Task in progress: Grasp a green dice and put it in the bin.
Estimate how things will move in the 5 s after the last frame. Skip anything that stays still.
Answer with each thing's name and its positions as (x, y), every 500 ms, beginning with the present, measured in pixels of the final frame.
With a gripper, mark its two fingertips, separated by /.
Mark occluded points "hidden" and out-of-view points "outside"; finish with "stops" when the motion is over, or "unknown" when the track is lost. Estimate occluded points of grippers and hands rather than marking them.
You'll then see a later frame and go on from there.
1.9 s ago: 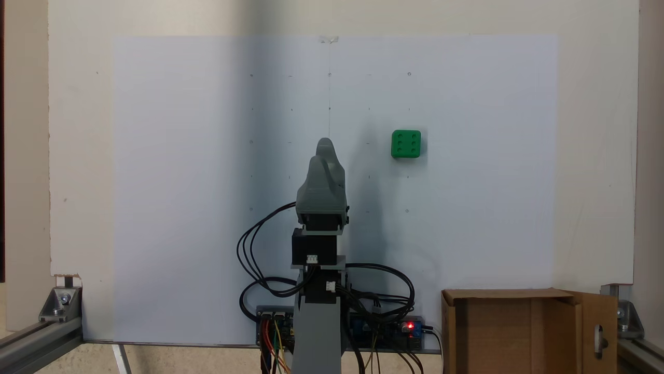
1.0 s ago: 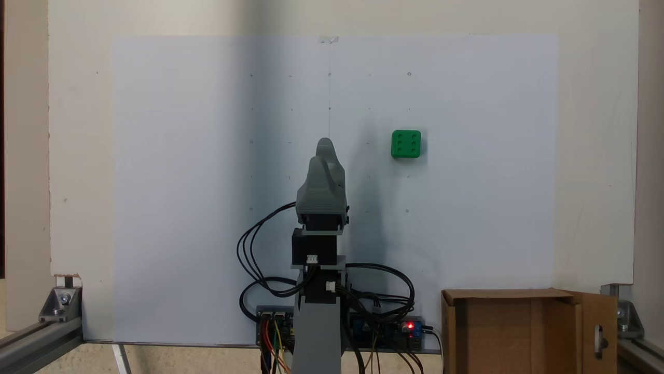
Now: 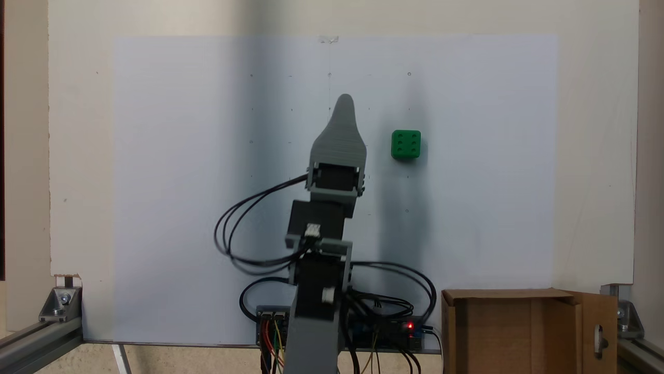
gripper: (345, 91)/(341, 121) (341, 154)/(333, 196) (357, 146)/(344, 191) (401, 146)/(386, 191) (400, 145)/(390, 192) (398, 129)/(391, 176) (402, 119)/(396, 163) (411, 115)/(404, 158) (412, 113)/(405, 155) (407, 118)/(401, 159) (410, 114)/(403, 153)

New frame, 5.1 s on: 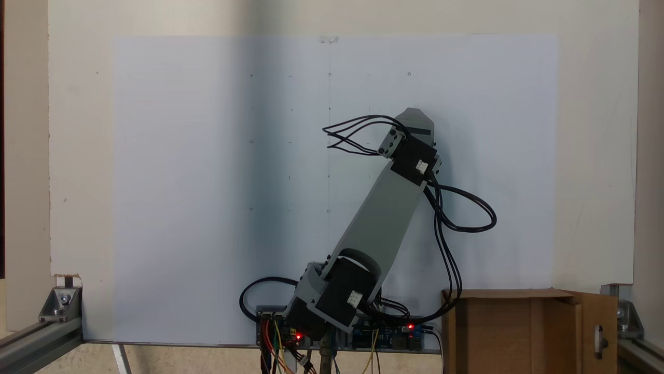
green dice: hidden hidden hidden hidden hidden (551, 330) (531, 345) (527, 356) hidden (468, 344) (468, 344)
gripper: (410, 114)/(403, 153) (404, 136)/(401, 156) (396, 139)/(394, 158) (388, 138)/(386, 161) (485, 187)/(468, 205) (590, 339)/(561, 339) (570, 353)/(543, 351) (592, 358)/(542, 355) (650, 346)/(587, 331) (590, 162)/(534, 176) (353, 22)/(343, 69)

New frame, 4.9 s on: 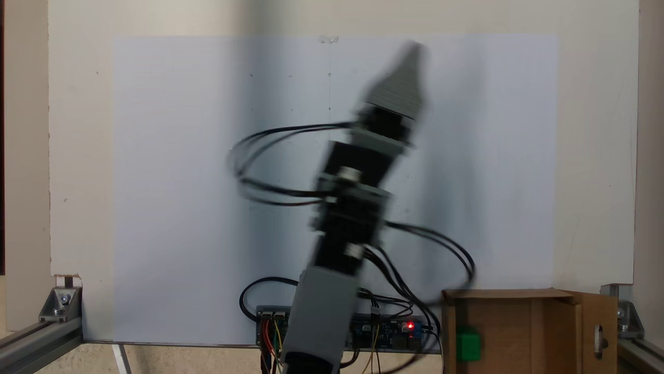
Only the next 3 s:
gripper: (403, 33)/(383, 76) (313, 27)/(311, 73) (331, 23)/(326, 61) (351, 43)/(344, 72) (339, 89)/(334, 111) (337, 136)/(333, 150) (332, 145)/(329, 150)

